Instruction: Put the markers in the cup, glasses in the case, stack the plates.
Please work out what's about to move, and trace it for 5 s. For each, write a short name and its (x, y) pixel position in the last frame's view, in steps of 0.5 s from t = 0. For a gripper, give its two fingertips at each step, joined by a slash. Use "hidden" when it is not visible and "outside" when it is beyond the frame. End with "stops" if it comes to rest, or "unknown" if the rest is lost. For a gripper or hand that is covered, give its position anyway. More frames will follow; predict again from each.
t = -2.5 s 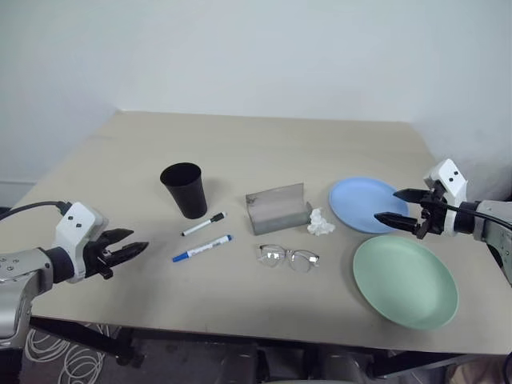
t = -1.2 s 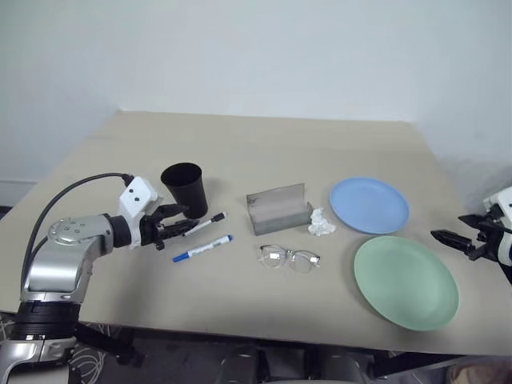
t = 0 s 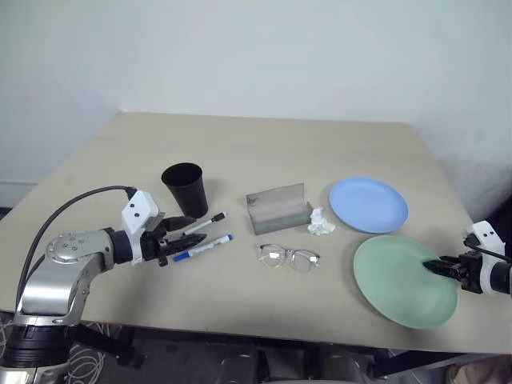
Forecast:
green plate: (406, 282) (396, 281) (366, 206) (364, 180) (355, 193) (351, 198) (353, 198) (352, 198) stops
crumpled white tissue: (320, 223) (317, 222) (318, 222) (314, 223) (304, 222) (306, 222) (308, 222) (304, 223) (305, 230) (324, 212) (357, 181)
clear eyeglasses: (289, 258) (286, 257) (287, 257) (283, 259) (274, 258) (276, 258) (278, 258) (278, 258) stops
gray glasses case: (278, 210) (275, 209) (276, 209) (271, 210) (262, 211) stops
blue-capped marker: (202, 248) (200, 249) (201, 249) (196, 252) (187, 255) (189, 254) (191, 254) (190, 254) (190, 254) (189, 255) (186, 257)
black-capped marker: (205, 224) (202, 224) (202, 225) (197, 227) (189, 230) (190, 229) (193, 228) (192, 229) (192, 229) (191, 230) (188, 231)
left gripper: (207, 235)/(197, 219) (206, 235)/(196, 220) (206, 232)/(194, 217) (205, 227)/(194, 212) (205, 229)/(194, 214) (205, 229)/(194, 214) (206, 229)/(195, 214) (207, 231)/(196, 217) (207, 231)/(196, 217) (212, 233)/(201, 219) (218, 234)/(208, 221)
right gripper: (422, 263)/(432, 266) (418, 254)/(425, 259) (396, 189)/(402, 194) (393, 173)/(397, 179) (382, 184)/(387, 190) (368, 188)/(374, 186) (310, 205)/(330, 188) (298, 234)/(314, 213) (298, 234)/(309, 222) (321, 211)/(328, 203) (356, 178)/(360, 170)

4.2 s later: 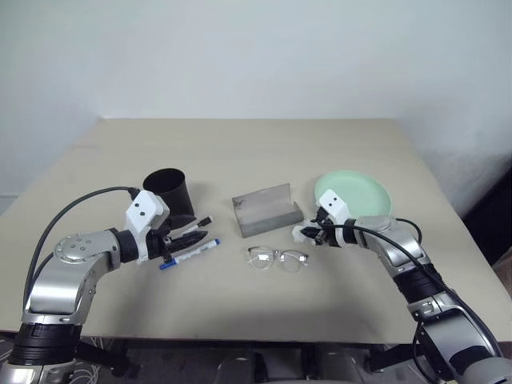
green plate: (352, 198) (350, 197) (349, 197) (350, 197) (352, 197) (356, 198) (360, 199) stops
crumpled white tissue: (305, 231) (337, 200) (359, 189) (362, 193) (366, 194) (371, 194) (374, 196) stops
clear eyeglasses: (278, 258) (275, 259) (273, 259) (274, 258) (276, 258) (280, 258) (284, 257) (285, 257) (290, 250) (284, 217) (277, 200)
gray glasses case: (266, 211) (264, 211) (262, 211) (263, 211) (266, 210) (270, 209) (274, 208) stops
blue-capped marker: (190, 254) (187, 256) (185, 257) (187, 255) (190, 253) (194, 251) (197, 249) stops
left gripper: (209, 232)/(197, 218) (214, 234)/(204, 220) (223, 234)/(214, 219) (249, 230)/(245, 211) (270, 238)/(272, 218) (279, 252)/(285, 233) (282, 256)/(289, 238) (286, 253)/(290, 243) (291, 245)/(293, 241) (284, 212)/(285, 209) (275, 195)/(276, 192)
right gripper: (299, 231)/(308, 223) (335, 198)/(341, 190) (354, 178)/(361, 164) (355, 186)/(363, 163) (356, 197)/(364, 168) (358, 211)/(363, 182) (359, 219)/(365, 190) (358, 220)/(366, 190) (358, 218)/(366, 189) stops

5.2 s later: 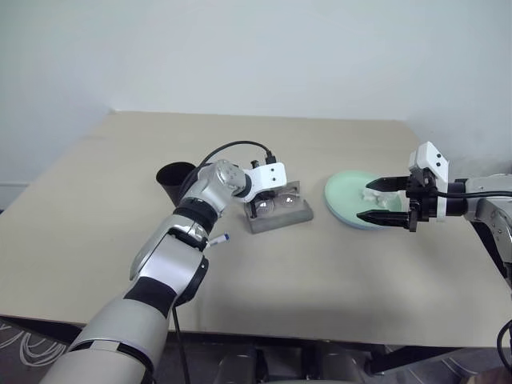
clear eyeglasses: (277, 202) (282, 211) (282, 215) (282, 215) (283, 216) hidden hidden hidden hidden hidden hidden
gray glasses case: (277, 208) (278, 209) (278, 211) (278, 211) (279, 212) (282, 220) (284, 225) stops
blue-capped marker: (200, 247) (200, 247) (200, 247) (200, 247) (201, 247) (200, 247) (200, 247) (200, 247) (200, 247) (201, 248) (234, 174)
left gripper: (274, 197)/(275, 193) (281, 210)/(282, 206) (288, 214)/(284, 192) (271, 183)/(267, 168) (269, 192)/(266, 179) (278, 211)/(275, 198) (265, 217)/(262, 198) (236, 232)/(231, 204) (219, 252)/(214, 225) (215, 250)/(213, 240) (244, 170)/(241, 166)
right gripper: (356, 215)/(365, 186) (354, 214)/(365, 186) (353, 214)/(362, 186) (351, 216)/(361, 187) (350, 215)/(360, 187) (348, 215)/(358, 186) (347, 214)/(356, 186) (345, 215)/(354, 187) stops

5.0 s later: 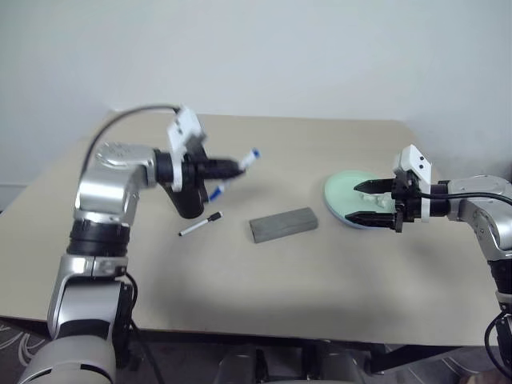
blue-capped marker: (234, 174) (180, 154) (179, 184) stops
black-capped marker: (201, 224) (201, 224) (201, 224) (200, 224) (200, 224) (200, 224) (200, 224) (200, 224) (200, 227) (202, 237) (180, 252)
left gripper: (244, 170)/(241, 166) (186, 154)/(181, 148) (194, 165)/(173, 150) (193, 185)/(180, 160) (200, 220)/(188, 196) (201, 228)/(188, 205) (202, 236)/(187, 215) (201, 238)/(189, 222) (198, 238)/(193, 231) (194, 246)/(191, 240) (168, 259)/(166, 254)

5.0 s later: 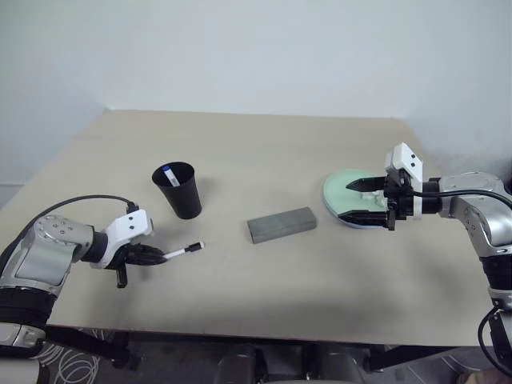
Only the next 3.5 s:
black-capped marker: (180, 252) (182, 254) (180, 254) (181, 244) (176, 195) (171, 146) hidden hidden
left gripper: (168, 259)/(166, 254) (177, 264)/(173, 248) (182, 259)/(179, 249) (189, 244)/(186, 239) (183, 194)/(179, 190) (177, 144)/(172, 141) (193, 156)/(171, 145) (191, 179)/(167, 160)

